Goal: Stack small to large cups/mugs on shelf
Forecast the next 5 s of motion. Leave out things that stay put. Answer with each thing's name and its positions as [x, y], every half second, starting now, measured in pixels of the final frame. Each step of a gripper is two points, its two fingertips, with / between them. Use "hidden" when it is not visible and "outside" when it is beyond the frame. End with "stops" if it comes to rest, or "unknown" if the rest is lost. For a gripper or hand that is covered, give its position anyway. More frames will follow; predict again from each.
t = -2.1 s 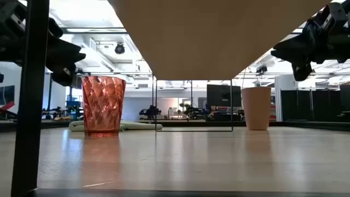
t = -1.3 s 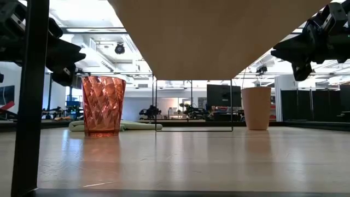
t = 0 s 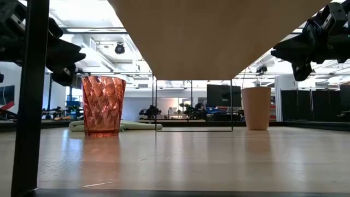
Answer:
left gripper: [85, 56]/[81, 48] [85, 56]/[81, 48] [89, 55]/[84, 50] [88, 25]/[84, 19] outside outside outside outside outside outside outside
right gripper: [271, 53]/[273, 47] [272, 49]/[276, 44] [284, 28]/[288, 24] [280, 4]/[284, 2] outside outside outside outside outside outside outside

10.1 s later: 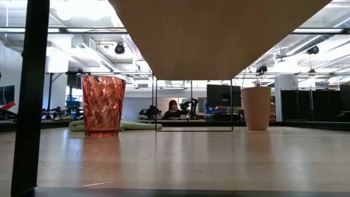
left gripper: outside outside outside outside outside outside outside outside outside [113, 50]/[116, 45] [112, 67]/[116, 63]

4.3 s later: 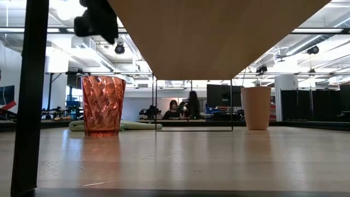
red faceted translucent cup: [103, 106] [103, 106] [103, 106] [106, 105] [97, 71] hidden hidden hidden hidden hidden hidden
left gripper: [113, 44]/[116, 37] [112, 60]/[116, 56] [112, 77]/[116, 74] [113, 86]/[116, 84] [103, 50]/[107, 48] outside outside outside outside outside outside

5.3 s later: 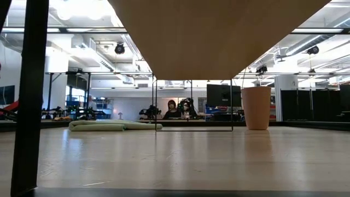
right gripper: outside outside outside [258, 69]/[256, 66] [254, 80]/[252, 78] [254, 85]/[253, 82] [258, 89]/[256, 88] [258, 90]/[257, 89] [257, 89]/[256, 90] [256, 89]/[256, 90] outside

